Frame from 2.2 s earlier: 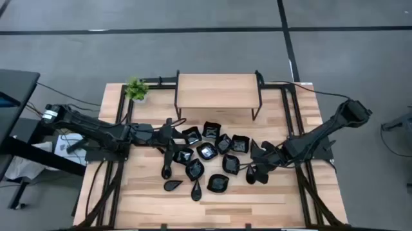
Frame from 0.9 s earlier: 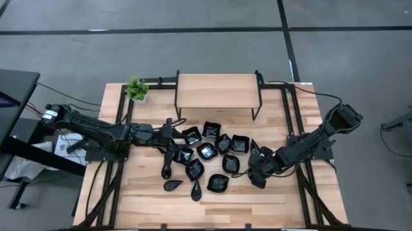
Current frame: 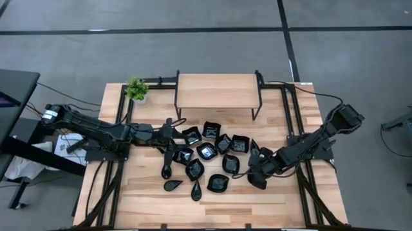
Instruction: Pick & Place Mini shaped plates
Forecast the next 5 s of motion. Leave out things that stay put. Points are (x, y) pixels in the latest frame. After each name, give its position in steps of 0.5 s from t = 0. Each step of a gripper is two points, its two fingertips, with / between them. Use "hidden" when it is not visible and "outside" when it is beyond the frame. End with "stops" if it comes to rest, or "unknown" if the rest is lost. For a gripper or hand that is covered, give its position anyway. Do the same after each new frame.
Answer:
black teardrop dish: (252, 176) (252, 175) (251, 173) (242, 156) (230, 108) (246, 81) (247, 88) (246, 90) stops
robot's right gripper: (253, 173)/(253, 170) (253, 173)/(253, 172) (252, 172)/(252, 172) (238, 151)/(238, 151) (232, 100)/(232, 100) (249, 79)/(249, 78) (249, 84)/(249, 84) (249, 88)/(249, 88) (246, 90)/(246, 90) (246, 90)/(246, 90) (246, 89)/(248, 87)

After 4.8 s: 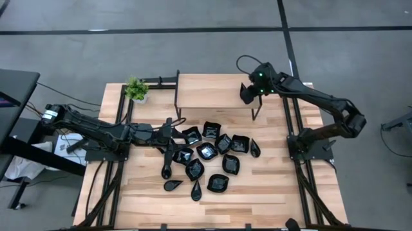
robot's right gripper: (245, 90)/(247, 88) (250, 82)/(253, 81) (255, 104)/(257, 102) (257, 138)/(258, 136) (258, 146)/(259, 144) (256, 152)/(259, 147) (255, 152)/(258, 146) (256, 152)/(259, 147) stops

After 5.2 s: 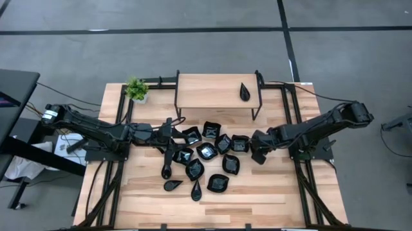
black teardrop dish: (254, 147) (252, 142) (249, 122) (245, 103) (245, 88) (245, 88) (245, 88) (245, 89) stops
robot's right gripper: (258, 148)/(258, 148) (259, 144)/(259, 144) (253, 133)/(253, 133) (249, 98)/(249, 98) (250, 88)/(250, 88) (249, 88)/(249, 88) (250, 89)/(250, 89) (250, 89)/(250, 88) (250, 89)/(251, 89) (250, 89)/(251, 88) (248, 84)/(249, 84)

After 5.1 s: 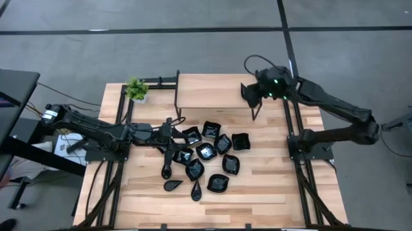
robot's left gripper: (190, 137)/(190, 144) (189, 146)/(189, 152) (180, 175)/(179, 181) (167, 184)/(167, 189) (161, 176)/(163, 180) (161, 168)/(164, 171) (162, 167)/(164, 171) (162, 166)/(165, 171) (164, 168)/(167, 172) (164, 170)/(166, 173) (164, 171)/(165, 172)
robot's right gripper: (247, 88)/(247, 88) (242, 127)/(243, 126) (244, 150)/(244, 149) (243, 158)/(243, 157) stops

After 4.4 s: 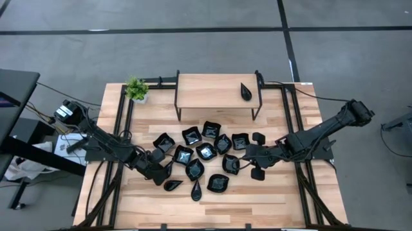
black teardrop dish: (167, 171) (168, 171) (168, 172) (171, 160) (175, 139) (179, 118) (198, 116) (207, 119) stops
robot's left gripper: (164, 169)/(166, 173) (164, 171)/(165, 172) (164, 171)/(165, 172) (165, 172)/(165, 172) (170, 153)/(170, 153) (176, 117)/(176, 117) (199, 114)/(199, 114) (204, 119)/(204, 119) stops
robot's right gripper: (243, 158)/(243, 157) (243, 158)/(243, 157) (243, 158)/(243, 157) (243, 158)/(243, 157) (241, 158)/(241, 157) (233, 129)/(234, 128) (228, 125)/(228, 125) (218, 134)/(218, 134) (215, 123)/(219, 118) (208, 129)/(215, 119) (208, 118)/(214, 111)

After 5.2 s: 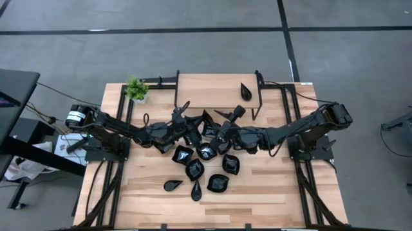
black teardrop dish: (207, 118) (207, 118) (207, 118) (208, 119) (208, 119) (209, 119) (209, 119) (222, 108) (234, 96) (247, 84) (245, 88)
robot's left gripper: (203, 118)/(203, 118) (203, 119)/(204, 119) (204, 119)/(204, 119) (203, 119)/(204, 119) (203, 117)/(204, 119) (202, 116)/(204, 120) (195, 114)/(197, 118) (191, 117)/(193, 121) stops
robot's right gripper: (209, 118)/(214, 111) (209, 117)/(212, 113) (209, 117)/(211, 115) (210, 116)/(210, 115) (210, 116)/(210, 116) (210, 115)/(210, 115) (212, 115)/(212, 114) (232, 92)/(233, 92) (243, 77)/(243, 77) (248, 82)/(249, 82) (246, 87)/(246, 86)

